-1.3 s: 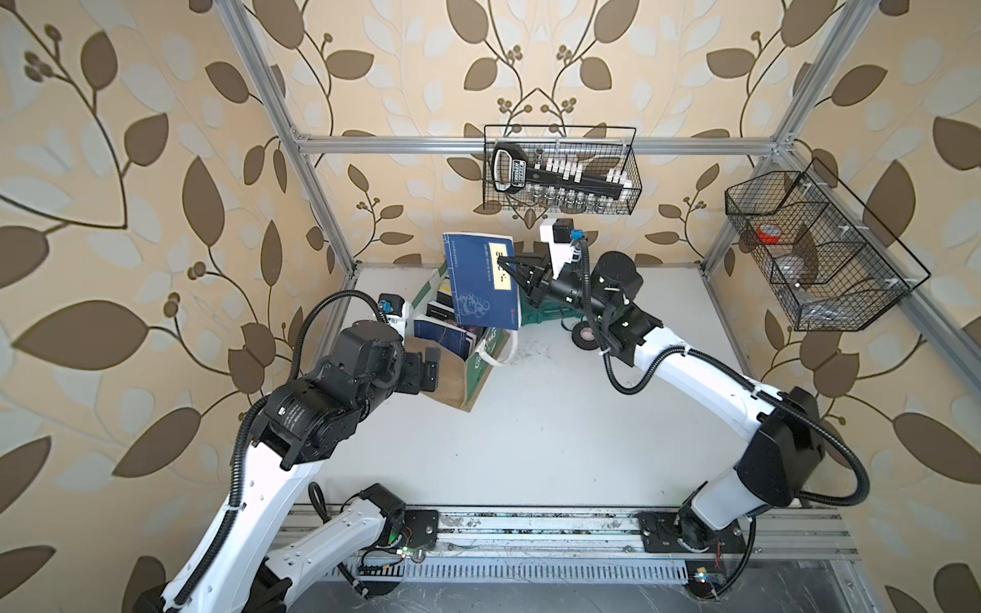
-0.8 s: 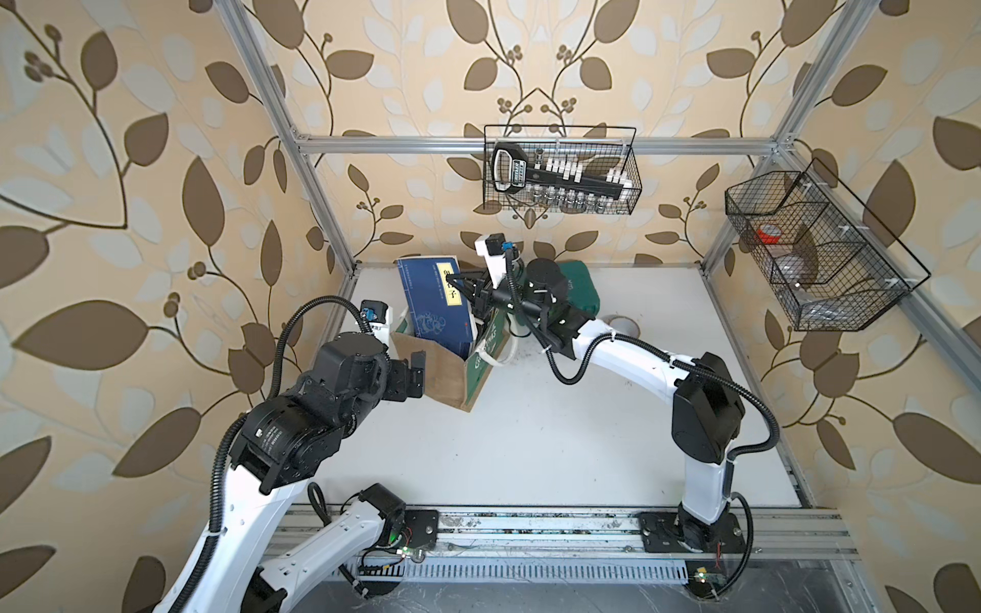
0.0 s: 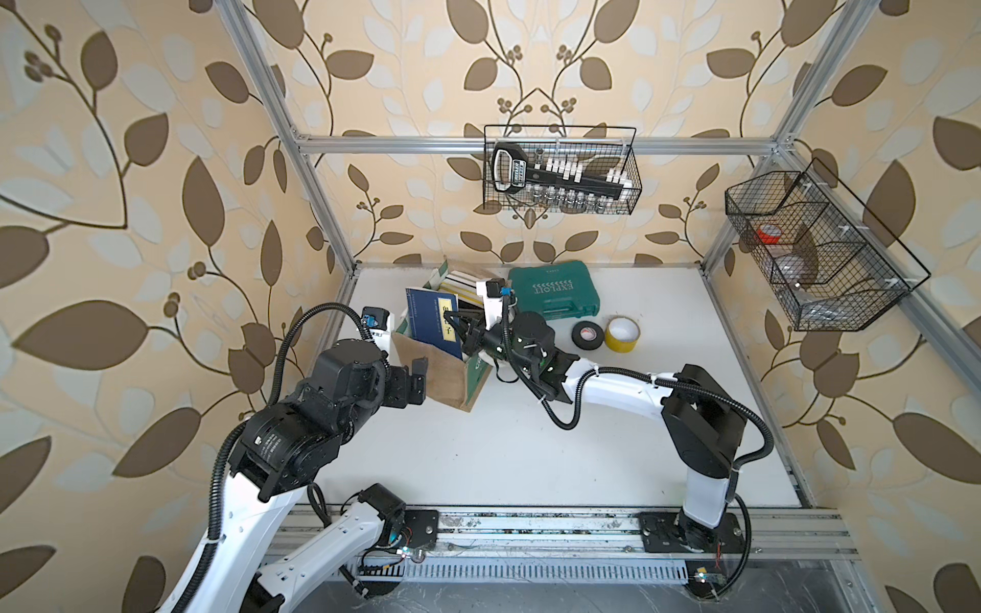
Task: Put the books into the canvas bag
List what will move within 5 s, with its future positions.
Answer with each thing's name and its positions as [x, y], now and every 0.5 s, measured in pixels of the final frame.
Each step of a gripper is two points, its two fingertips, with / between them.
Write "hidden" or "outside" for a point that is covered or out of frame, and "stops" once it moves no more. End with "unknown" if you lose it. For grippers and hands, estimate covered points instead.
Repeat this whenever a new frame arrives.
blue book with yellow label: [438, 325] [437, 333] [438, 340] [438, 342] hidden [438, 342] [438, 342] [440, 340] [454, 337] stops
robot's left gripper: [374, 356]/[426, 362] [379, 355]/[431, 361] [385, 354]/[436, 361] [438, 366]/[478, 381] [437, 381]/[478, 391] [369, 319]/[412, 304] [342, 336]/[381, 319] [357, 356]/[395, 345] [382, 352]/[420, 347] stops
robot's right gripper: [446, 313]/[447, 313] [442, 326]/[451, 320] [439, 332]/[455, 320] [508, 308]/[537, 295] [618, 316]/[656, 320] [625, 330]/[662, 334] [633, 335]/[673, 338] [633, 344]/[674, 345] [631, 344]/[671, 344] [641, 346]/[681, 348] [640, 347]/[678, 349]

